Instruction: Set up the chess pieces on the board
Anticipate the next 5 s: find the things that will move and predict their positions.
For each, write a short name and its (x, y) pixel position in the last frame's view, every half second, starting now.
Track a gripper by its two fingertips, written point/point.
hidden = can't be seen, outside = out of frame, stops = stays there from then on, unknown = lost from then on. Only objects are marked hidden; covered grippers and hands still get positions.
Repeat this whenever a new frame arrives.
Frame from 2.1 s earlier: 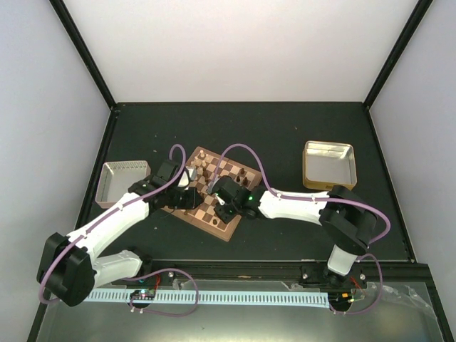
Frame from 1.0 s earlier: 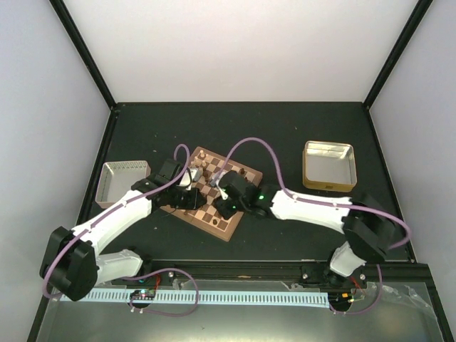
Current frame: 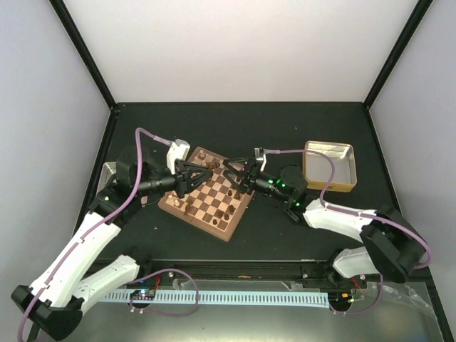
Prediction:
tall dark chess piece: (212, 165) (213, 164) (214, 163) (214, 162) (235, 170) hidden (244, 188) (244, 188) hidden hidden hidden
left gripper: (212, 170)/(212, 175) (214, 169)/(213, 173) (215, 167)/(214, 171) (215, 167)/(215, 171) (211, 177)/(210, 180) (210, 188)/(209, 192) (212, 192)/(211, 196) stops
right gripper: (224, 162)/(224, 173) (221, 158)/(220, 170) (219, 154)/(217, 168) (218, 157)/(219, 163) (235, 168)/(237, 173) (247, 184)/(249, 191) (242, 191)/(245, 198) (242, 192)/(244, 198) (241, 186)/(244, 197) (240, 186)/(244, 200) (236, 186)/(241, 199)

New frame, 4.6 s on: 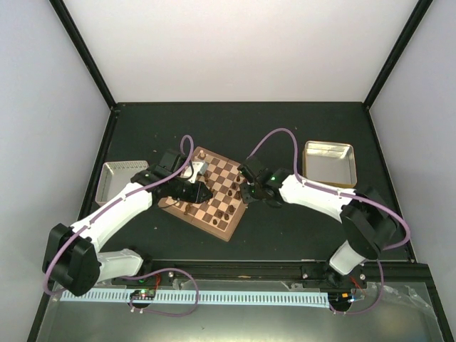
slender dark chess piece: (212, 191) (212, 191) (212, 191) (213, 190) (215, 186) (216, 184) (213, 179) (210, 169) (209, 166) (209, 165) (215, 176)
left gripper: (213, 194)/(212, 197) (213, 194)/(212, 197) (213, 194)/(212, 197) (214, 192)/(213, 196) (217, 188)/(217, 191) (217, 186)/(217, 190) (213, 180)/(219, 187) (205, 169)/(208, 175) (206, 167)/(208, 171) (206, 167)/(207, 170) (213, 175)/(212, 179)
right gripper: (240, 187)/(244, 201) (234, 186)/(240, 199) (234, 185)/(239, 197) (238, 181)/(241, 193) (223, 180)/(229, 191) (216, 179)/(221, 186) (211, 172)/(216, 178) (212, 162)/(215, 169) (212, 158)/(214, 164) (213, 157)/(214, 167) (260, 149)/(263, 165)

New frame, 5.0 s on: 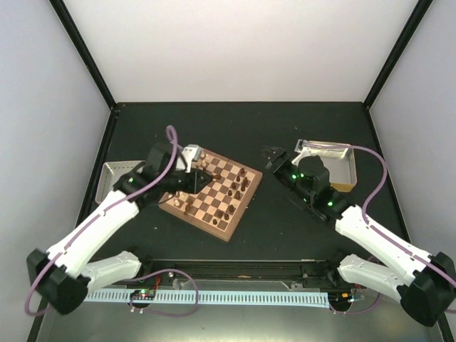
slender dark chess piece: (215, 177) (231, 194) (234, 198) stops
left gripper: (213, 176)/(212, 180) (230, 190)/(227, 193) (236, 193)/(232, 196) (238, 194)/(234, 197) (237, 195)/(234, 197) (237, 197)/(233, 199) (237, 197)/(233, 199) (238, 197)/(234, 198) (239, 197)/(232, 197) stops
right gripper: (263, 148)/(266, 165) (290, 167)/(288, 184) (293, 170)/(290, 187) stops

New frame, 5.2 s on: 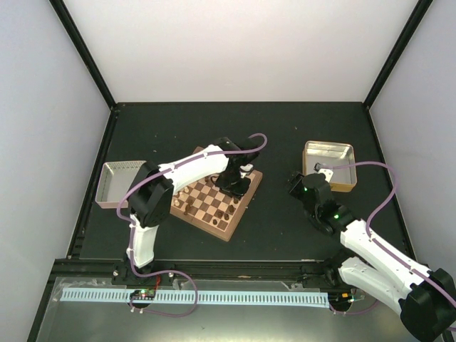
left gripper: (240, 198)/(229, 196) (239, 199)/(232, 198) (239, 199)/(234, 199) (239, 199)/(233, 199) (239, 199)/(233, 199) (239, 199)/(234, 199) (240, 199)/(232, 199) (241, 200)/(230, 198) (233, 188)/(226, 192) (203, 178)/(203, 189) (176, 178)/(178, 192)
right gripper: (291, 174)/(289, 190) (291, 174)/(289, 190) (291, 174)/(288, 190) (291, 174)/(288, 190) (291, 174)/(288, 190) (291, 174)/(289, 190) (291, 174)/(289, 190) (291, 174)/(289, 190) (282, 168)/(282, 184) (243, 165)/(246, 180) (202, 170)/(207, 183)

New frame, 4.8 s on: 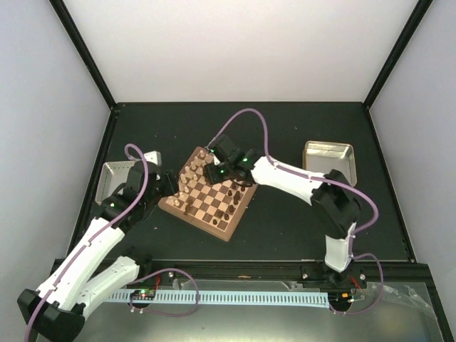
dark brown chess piece: (207, 178) hidden hidden hidden hidden (211, 180) (211, 180) (211, 180) (218, 174) (249, 156) (257, 155)
left gripper: (176, 178)/(178, 192) (176, 177)/(177, 192) (178, 177)/(179, 191) (182, 176)/(181, 190) (196, 173)/(192, 186) (211, 173)/(210, 177) (210, 174)/(209, 178) (208, 175)/(207, 178) (207, 176)/(206, 179) (214, 186)/(213, 189) (227, 197)/(224, 204)
right gripper: (204, 169)/(209, 182) (198, 172)/(204, 184) (199, 175)/(203, 183) (207, 182)/(211, 190) (212, 181)/(216, 190) (210, 180)/(211, 185) (209, 181)/(209, 185) (209, 181)/(210, 184) (216, 176)/(217, 179) (249, 157)/(249, 162) (257, 156)/(257, 160)

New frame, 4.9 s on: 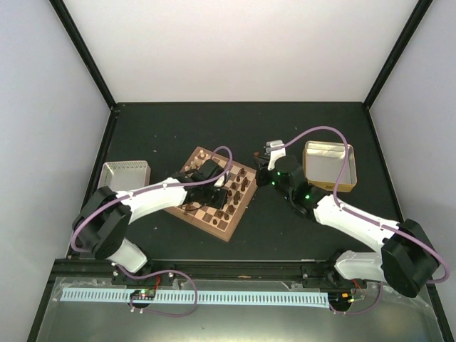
dark brown chess piece: (257, 155) (259, 155) (258, 156) (246, 161) (224, 173) (218, 175) (221, 170) (220, 157) (219, 156) (220, 159) hidden
left gripper: (227, 197)/(224, 204) (229, 196)/(226, 204) (230, 194)/(226, 202) (224, 180)/(221, 188) (222, 174)/(218, 180) (221, 171)/(217, 176) (219, 163)/(218, 166) (217, 150)/(217, 154) (217, 150)/(217, 154) (216, 152)/(215, 156) (196, 163)/(193, 176)
right gripper: (256, 156)/(256, 160) (258, 157)/(257, 161) (257, 157)/(257, 161) (245, 162)/(245, 166) (223, 172)/(224, 176) (217, 175)/(217, 181) (221, 169)/(218, 176) (222, 157)/(221, 162) (220, 154)/(220, 158) (221, 159)/(221, 163) (242, 167)/(244, 173)

